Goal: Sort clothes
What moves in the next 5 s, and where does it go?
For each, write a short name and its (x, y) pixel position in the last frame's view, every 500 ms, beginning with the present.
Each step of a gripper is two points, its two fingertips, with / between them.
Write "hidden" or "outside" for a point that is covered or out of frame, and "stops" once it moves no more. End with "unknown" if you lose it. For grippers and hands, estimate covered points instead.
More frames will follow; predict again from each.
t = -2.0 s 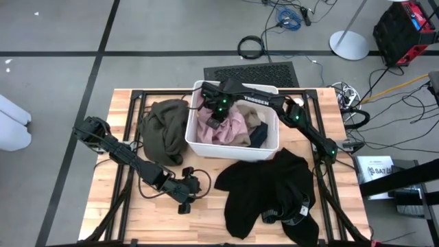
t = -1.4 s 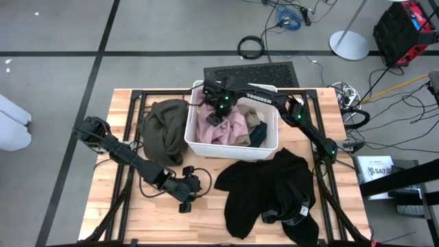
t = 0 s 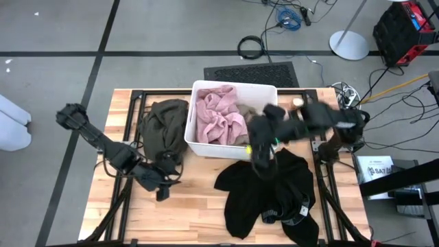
olive green hoodie: (165, 130) (165, 130) (165, 130) (165, 130) (165, 131) (167, 136) (171, 147) (174, 158) (173, 157) (171, 156) (170, 155)
white plastic basket: (231, 120) (231, 120) (231, 120) (231, 120) (231, 120) (232, 117) (234, 110) (237, 102) stops
pink garment: (219, 117) (219, 117) (219, 117) (219, 117) (219, 117) (220, 114) (221, 106) (222, 98) stops
robot's left gripper: (180, 175)/(181, 182) (168, 169)/(169, 175) (169, 167)/(168, 173) (169, 160)/(166, 166) (173, 154)/(169, 157) (180, 155)/(180, 155) (184, 163)/(184, 163) (166, 137)/(166, 137) (146, 118)/(146, 118) (143, 122)/(143, 122) (143, 121)/(143, 121)
robot's right gripper: (247, 146)/(251, 132) (252, 192)/(256, 178) (241, 196)/(244, 183) (239, 195)/(243, 181) (238, 192)/(241, 179) (227, 172)/(230, 163) (230, 141)/(235, 136) (229, 145)/(232, 140) (215, 168)/(217, 162) (202, 171)/(203, 164) (202, 163)/(203, 160)

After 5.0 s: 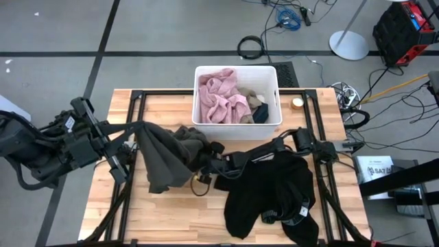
olive green hoodie: (170, 155) (182, 168) (190, 175) (195, 174) (199, 172) (200, 172) (200, 172) (205, 172) (208, 172) stops
robot's left gripper: (143, 121)/(143, 121) (143, 122)/(143, 122) (141, 125)/(141, 125) (142, 124)/(142, 124) (144, 123)/(144, 123) (144, 123)/(144, 123) (145, 122)/(145, 122) (173, 121)/(173, 121) (193, 113)/(193, 113) (202, 119)/(202, 119) (202, 128)/(202, 130)
robot's right gripper: (202, 163)/(203, 160) (201, 171)/(201, 171) (249, 142)/(249, 142) (271, 145)/(271, 145) (261, 171)/(263, 165) (229, 188)/(229, 170) (197, 210)/(196, 195) (204, 215)/(200, 204) (213, 184)/(209, 179) (207, 176)/(201, 175) (199, 163)/(199, 163)

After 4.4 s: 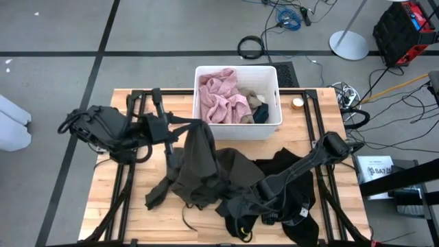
olive green hoodie: (209, 173) (211, 173) (212, 172) (219, 169) (230, 162) (240, 156) (240, 156) (239, 148) (238, 138) (231, 123) (219, 127)
robot's left gripper: (201, 119)/(201, 119) (202, 127)/(202, 128) (196, 123)/(198, 133) (189, 146)/(189, 158) (221, 198)/(221, 209) (227, 191)/(229, 199) (234, 183)/(237, 191) (237, 186)/(238, 187) (203, 162)/(203, 163) (134, 86)/(134, 86) (132, 95)/(132, 95)
robot's right gripper: (207, 181)/(201, 179) (200, 165)/(200, 164) (206, 156)/(206, 156) (260, 116)/(260, 116) (289, 88)/(289, 88) (287, 89)/(287, 89) (287, 90)/(287, 90) (287, 90)/(287, 90) (304, 85)/(304, 85) (351, 54)/(351, 54) (325, 78)/(325, 78)

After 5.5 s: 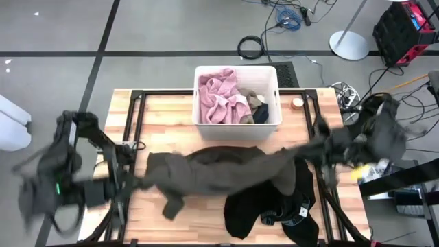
olive green hoodie: (221, 173) (219, 187) (223, 183) (221, 182) (220, 181) (217, 180) (213, 179) (209, 179) (207, 179) (199, 179) (189, 180)
robot's left gripper: (154, 178)/(154, 179) (145, 209)/(145, 210) (171, 165)/(171, 166) (177, 156)/(177, 156) (179, 163)/(180, 163) (175, 160)/(178, 166) (172, 160)/(175, 167) (173, 160)/(176, 167) (173, 160)/(176, 168) (174, 155)/(178, 163) (168, 156)/(172, 164)
robot's right gripper: (291, 151)/(291, 151) (303, 177)/(303, 177) (287, 146)/(287, 146) (279, 150)/(279, 150) (272, 153)/(272, 153) (265, 159)/(267, 157) (253, 183)/(257, 174) (258, 189)/(262, 178) (259, 183)/(260, 183) (236, 180)/(236, 179) (197, 177)/(197, 177)

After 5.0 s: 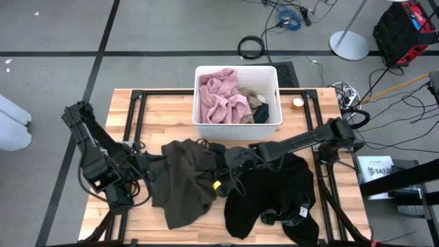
olive green hoodie: (189, 180) (190, 181) (191, 181) (191, 181) (191, 181) (191, 181) (191, 181) (188, 181) (186, 182) (185, 182) (182, 186)
robot's left gripper: (168, 156)/(172, 164) (168, 160)/(172, 168) (182, 175)/(185, 182) (187, 177)/(190, 184) (187, 178)/(190, 185) (186, 179)/(189, 186) (187, 181)/(190, 187) (184, 185)/(187, 192) (180, 189)/(182, 195) (175, 197)/(176, 201) (177, 194)/(178, 197)
robot's right gripper: (197, 177)/(197, 177) (190, 191)/(190, 190) (188, 192)/(188, 190) (192, 191)/(192, 183) (232, 174)/(235, 167) (235, 176)/(235, 167) (234, 167)/(234, 167) (218, 164)/(218, 164) (185, 168)/(185, 168) (173, 172)/(173, 172) (166, 186)/(166, 185)

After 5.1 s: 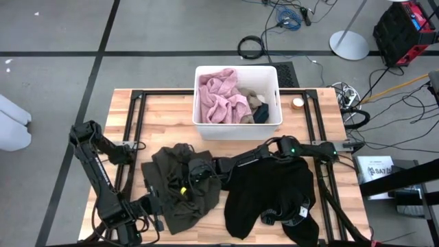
robot's left gripper: (177, 194)/(178, 198) (178, 192)/(179, 196) (178, 191)/(179, 194) (175, 187)/(176, 190) (165, 184)/(166, 187) (160, 181)/(162, 184) (170, 174)/(171, 177) (169, 159)/(171, 162) (157, 147)/(159, 148) (158, 159)/(160, 160) (164, 150)/(168, 156)
robot's right gripper: (167, 185)/(167, 185) (167, 188)/(167, 183) (167, 186)/(166, 177) (182, 169)/(182, 161) (181, 192)/(181, 183) (181, 195)/(181, 187) (181, 195)/(181, 186) (181, 195)/(181, 187) (181, 195)/(181, 187) (181, 193)/(180, 185) (180, 189)/(180, 181)

